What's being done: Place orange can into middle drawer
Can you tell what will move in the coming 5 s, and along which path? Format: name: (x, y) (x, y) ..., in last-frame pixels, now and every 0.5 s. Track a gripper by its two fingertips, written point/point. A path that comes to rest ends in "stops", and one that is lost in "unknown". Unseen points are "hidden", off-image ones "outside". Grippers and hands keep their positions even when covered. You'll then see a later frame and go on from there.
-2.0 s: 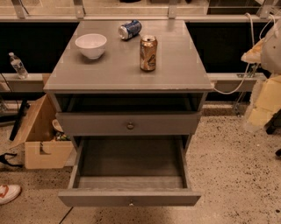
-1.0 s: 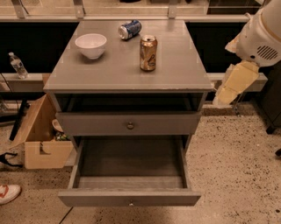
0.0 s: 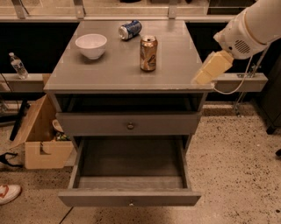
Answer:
orange can: (148, 53) (148, 53) (148, 53) (148, 53) (148, 53) (147, 53) (141, 53) (143, 53) (153, 49) (161, 52) (158, 55)
robot gripper: (194, 84)/(198, 73) (177, 72)/(183, 62) (169, 68)/(176, 57) (156, 68)/(165, 57) (142, 68)/(152, 55) (132, 64)/(144, 51) (126, 57)/(137, 47) (135, 52)/(141, 44) (145, 48)/(152, 39) (154, 52)/(160, 41) (150, 55)/(158, 43)

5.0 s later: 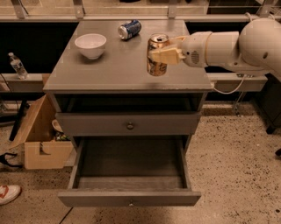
orange can: (158, 55) (150, 75) (139, 104) (134, 119) (127, 138) (120, 151) (121, 152) (122, 154) (124, 157) (123, 161) (122, 163)
robot gripper: (150, 55)/(158, 43) (143, 76)/(150, 62) (132, 106)/(139, 91) (128, 122)/(134, 106) (121, 142)/(126, 126) (114, 155)/(120, 139) (115, 157)/(120, 140) (117, 159)/(122, 143) (120, 163)/(123, 147) (118, 166)/(122, 151) (118, 171)/(124, 150)

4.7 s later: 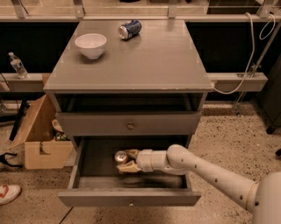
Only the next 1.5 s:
robot gripper: (118, 168)/(122, 152) (118, 172)/(125, 149) (119, 177)/(127, 147) (119, 180)/(129, 145)

